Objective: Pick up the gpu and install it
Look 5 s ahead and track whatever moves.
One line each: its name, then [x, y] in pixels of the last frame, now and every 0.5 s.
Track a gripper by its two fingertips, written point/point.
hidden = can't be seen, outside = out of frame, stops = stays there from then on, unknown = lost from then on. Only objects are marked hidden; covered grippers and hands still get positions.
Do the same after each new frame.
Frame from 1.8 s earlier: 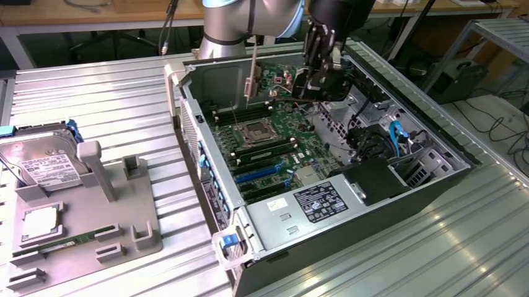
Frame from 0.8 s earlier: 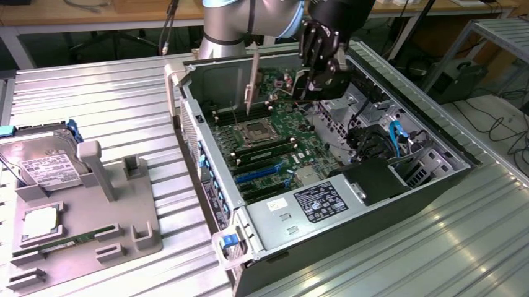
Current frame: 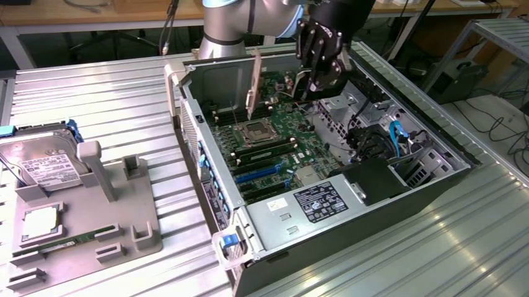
graphics card with black fan: [298, 86] [298, 86] [298, 87] [298, 88] [299, 89] [299, 90] [298, 93] [297, 96] [295, 99] [294, 102] [294, 104]
gripper: [303, 92]/[308, 100] [303, 93]/[308, 100] [302, 93]/[308, 100] [302, 93]/[308, 101] [302, 94]/[309, 101] [301, 94]/[309, 101] [301, 96]/[308, 103] [299, 100]/[306, 107] [298, 103]/[305, 110] stops

